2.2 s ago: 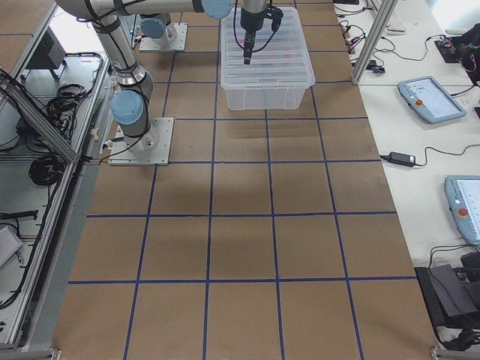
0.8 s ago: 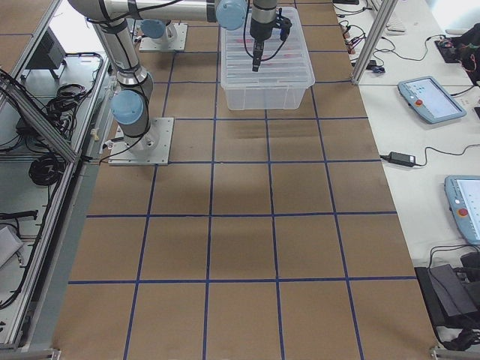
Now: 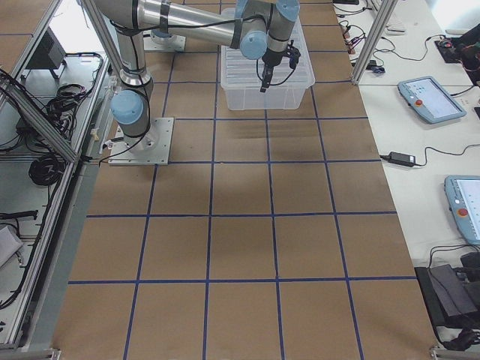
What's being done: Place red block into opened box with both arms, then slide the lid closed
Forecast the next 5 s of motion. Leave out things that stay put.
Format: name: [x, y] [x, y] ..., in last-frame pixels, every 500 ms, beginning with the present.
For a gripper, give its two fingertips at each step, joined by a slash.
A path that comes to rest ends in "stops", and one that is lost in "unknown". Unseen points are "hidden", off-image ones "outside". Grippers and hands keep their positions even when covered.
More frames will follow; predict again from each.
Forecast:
clear plastic box lid: [265, 45] [266, 46] [266, 48] [268, 57] [269, 66] [270, 70] [270, 72] stops
black robot gripper: [263, 92]/[263, 89] [264, 98]/[265, 95] [265, 104]/[266, 101] [268, 114]/[269, 111] [272, 124]/[272, 121] [273, 128]/[274, 125] [274, 130]/[275, 127] [275, 131]/[275, 128] [275, 128]/[275, 125] [271, 110]/[272, 106] [265, 107]/[266, 104]

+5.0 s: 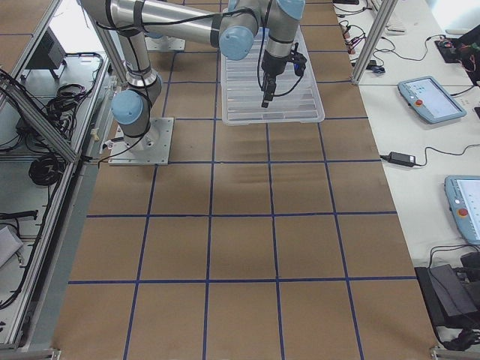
black robot gripper: [265, 107]/[265, 104] [264, 108]/[265, 105] [264, 108]/[264, 105] [263, 108]/[264, 105] [263, 108]/[264, 105] [263, 108]/[264, 105] [266, 115]/[267, 112] [271, 125]/[272, 121] [275, 134]/[276, 131] [276, 140]/[277, 136] [275, 143]/[276, 139]

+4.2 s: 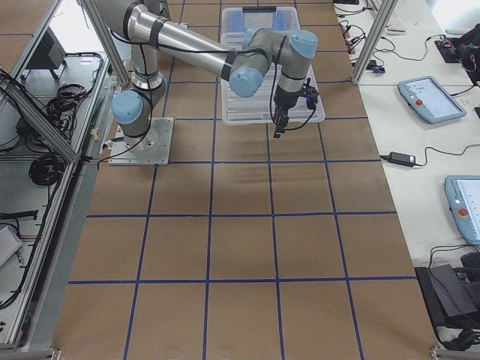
clear plastic box lid: [270, 76] [270, 76] [270, 76] [270, 74] [269, 72] [269, 65] [268, 58] [267, 52] [266, 47] stops
black robot gripper: [277, 138]/[277, 134] [276, 141]/[276, 137] [274, 144]/[275, 140] [273, 144]/[274, 140] [272, 139]/[273, 136] [271, 131]/[272, 127] [270, 121]/[271, 118] [269, 112]/[271, 110] [269, 105]/[270, 102] [271, 100]/[272, 97] [269, 93]/[269, 89]

